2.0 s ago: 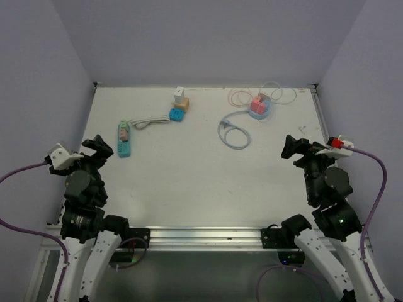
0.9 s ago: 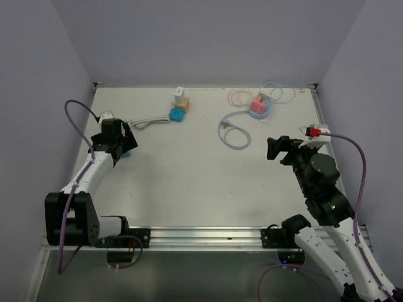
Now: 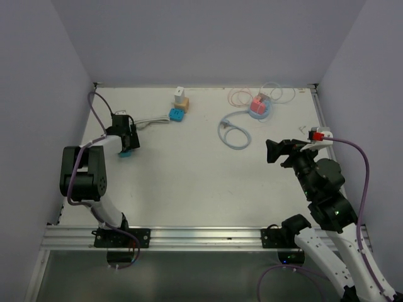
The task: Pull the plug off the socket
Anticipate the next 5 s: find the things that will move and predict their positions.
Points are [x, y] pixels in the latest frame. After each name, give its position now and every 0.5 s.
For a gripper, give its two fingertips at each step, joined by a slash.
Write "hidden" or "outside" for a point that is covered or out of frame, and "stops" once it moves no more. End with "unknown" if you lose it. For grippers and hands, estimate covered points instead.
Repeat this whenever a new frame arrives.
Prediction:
teal power strip: [125, 140] [138, 137] [139, 137] [139, 137] [162, 146] [198, 170] [204, 173] [208, 175] [208, 174] [208, 174] [212, 174]
green plug: hidden hidden hidden hidden hidden [207, 158] [211, 162] [214, 165] [215, 165] hidden hidden
blue square plug adapter: [176, 115] [178, 114] [178, 114] [178, 114] [190, 111] stops
robot's left gripper: [117, 148]/[133, 145] [131, 146]/[144, 145] [130, 148]/[143, 144] [132, 148]/[142, 145] [157, 155]/[168, 155] [188, 174]/[197, 180] [193, 177]/[201, 183] [196, 178]/[204, 185] [196, 178]/[204, 185] [197, 177]/[205, 184] [200, 177]/[208, 184]
robot's right gripper: [268, 140]/[292, 139] [268, 140]/[292, 139] [268, 140]/[292, 139] [267, 140]/[290, 139] [253, 143]/[275, 139] [230, 149]/[249, 145] [214, 160]/[230, 154] [210, 158]/[224, 152] [210, 160]/[222, 155] [212, 160]/[219, 156] [214, 159]/[222, 155]

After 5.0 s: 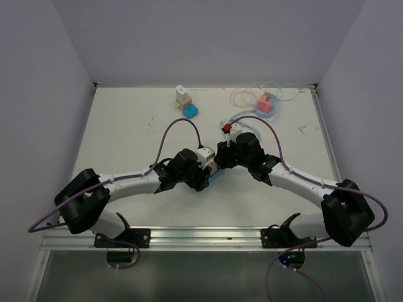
teal power strip: [212, 174] [213, 176] [212, 177] [204, 172] [197, 168] [198, 168] [201, 169] [204, 171] [206, 172] [206, 175] [196, 162]
pinkish-brown plug: [213, 167] [214, 168] [212, 170] [203, 166] [197, 163] [197, 163] [201, 165] [204, 163] [205, 163] [206, 156] [221, 155]
robot's left gripper: [200, 177]/[208, 184] [202, 179]/[210, 185] [200, 182]/[208, 187] [192, 178]/[201, 183] [185, 175]/[195, 180] [186, 175]/[195, 180] [190, 177]/[198, 182] [195, 173]/[204, 178] [196, 174]/[204, 179] [198, 178]/[206, 183] [187, 170]/[197, 173]
robot's right gripper: [214, 159]/[222, 155] [215, 158]/[223, 154] [213, 152]/[221, 148] [233, 148]/[243, 146] [261, 158]/[270, 160] [252, 154]/[270, 158] [214, 156]/[230, 151] [200, 162]/[213, 154] [200, 164]/[207, 159] [201, 160]/[207, 154] [217, 156]/[225, 153]

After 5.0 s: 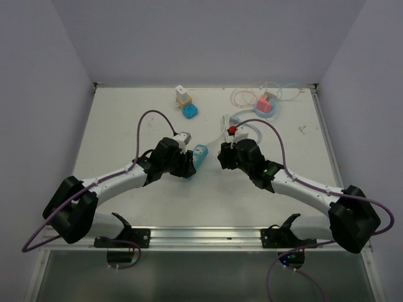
teal power strip: [195, 161] [167, 156] [133, 157] [125, 147] stops
pinkish-brown plug: [222, 155] [253, 170] [260, 166] [261, 164] [261, 164] [261, 164] [261, 164] hidden hidden hidden [261, 164]
blue square plug adapter: [190, 111] [190, 111] [190, 111] [190, 111] [190, 111] [190, 111] [190, 111] [190, 111] [190, 111] [191, 126] [192, 154]
tan cube socket: [184, 101] [184, 101] [184, 101] [184, 101] [184, 101] [184, 101] [184, 101] [184, 101] [184, 101] [183, 116] [183, 144]
white charger plug: [181, 93] [181, 93] [181, 93] [181, 93] [181, 93] [181, 93] [181, 93] [181, 93] [181, 93] [181, 108] [180, 136]
robot's left gripper: [186, 169]/[195, 171] [160, 165]/[171, 164] [127, 166]/[136, 160] [123, 154]/[131, 147] [117, 146]/[133, 134] [110, 122]/[131, 113] [110, 132]/[132, 125] [111, 133]/[132, 125] [111, 133]/[133, 126] [112, 133]/[133, 125] [122, 132]/[143, 127]
robot's right gripper: [219, 156]/[228, 154] [248, 164]/[257, 166] [256, 162]/[266, 165] [253, 157]/[271, 164] [244, 154]/[262, 158] [209, 131]/[227, 127] [189, 119]/[205, 113] [186, 120]/[200, 112] [186, 118]/[197, 111] [189, 125]/[199, 118] [190, 161]/[199, 152]

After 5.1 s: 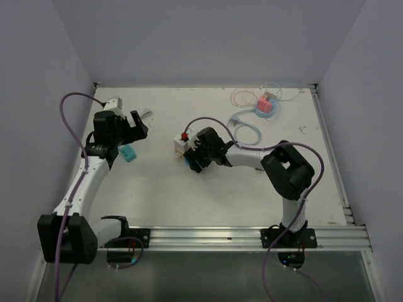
blue square plug adapter: [193, 160] [200, 167] [200, 167] [200, 167] [200, 167] [200, 169] [198, 172] [200, 170] [198, 169] stops
tan cube socket: [183, 150] [189, 157] [190, 157] [190, 158] [190, 158] [190, 160] stops
white charger plug: [180, 142] [186, 149] [186, 149] hidden hidden hidden hidden hidden hidden hidden hidden
robot's left gripper: [127, 133]/[147, 128] [150, 142]/[170, 141] [172, 143]/[191, 150] [180, 143]/[198, 155] [182, 146]/[196, 157] [184, 150]/[195, 158] [178, 158]/[189, 164] [179, 158]/[190, 162] [176, 158]/[188, 161] stops
robot's right gripper: [192, 167]/[200, 157] [195, 176]/[208, 163] [214, 162]/[232, 153] [230, 158]/[249, 156] [225, 159]/[243, 156] [217, 163]/[233, 160] [203, 162]/[215, 161] [197, 168]/[205, 168] [199, 167]/[202, 167] stops

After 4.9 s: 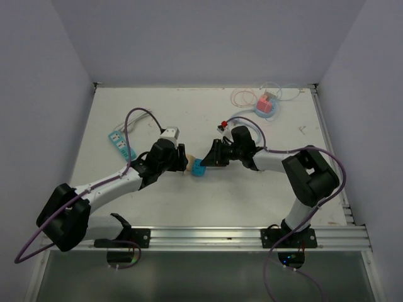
blue square plug adapter: [198, 167] [200, 166] [198, 162] [176, 152] [179, 149] [181, 148] [185, 149] [198, 146] [225, 150] [228, 162] [228, 162]
tan cube socket: [188, 162] [190, 162] [188, 159] hidden [166, 148] [168, 147] [171, 148] hidden [158, 149] [179, 150] [186, 150]
robot's left gripper: [173, 159]/[185, 160] [173, 159]/[185, 159] [173, 155]/[185, 155] [143, 152]/[157, 151] [154, 147]/[167, 147] [155, 146]/[169, 146] [155, 146]/[168, 144] [138, 152]/[151, 147] [144, 150]/[157, 148] [164, 147]/[176, 149] [171, 146]/[183, 149]
robot's right gripper: [201, 165]/[203, 165] [202, 163]/[205, 164] [203, 161]/[205, 161] [207, 169]/[207, 169] [186, 161]/[197, 157] [178, 153]/[186, 152] [180, 149]/[181, 149] [193, 148]/[196, 148] [222, 153]/[224, 153] [223, 157]/[233, 162] [218, 152]/[233, 155]

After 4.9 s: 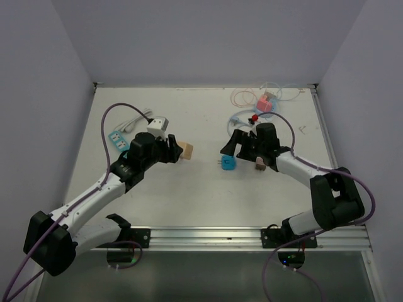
tan cube socket: [185, 150] [189, 151] [192, 152] [191, 155] [190, 154] [192, 156] [200, 161] [216, 154] [230, 146] [232, 143] [221, 143]
white charger plug: hidden hidden hidden hidden hidden hidden [164, 126] hidden hidden hidden [210, 163]
robot's left gripper: [170, 147]/[182, 149] [174, 146]/[185, 148] [177, 145]/[188, 147] [180, 148]/[191, 151] [180, 148]/[191, 150] [176, 145]/[187, 148] [156, 116]/[170, 119] [170, 149]/[182, 151] [206, 163]/[217, 166] [208, 162]/[224, 165] [185, 144]/[203, 144]
robot's right gripper: [221, 152]/[236, 155] [198, 161]/[211, 155] [194, 164]/[205, 148] [190, 164]/[200, 146] [191, 163]/[197, 150] [189, 162]/[196, 148] [202, 174]/[209, 162] [212, 155]/[222, 144] [229, 153]/[242, 146] [229, 152]/[243, 146] [216, 153]/[229, 145]

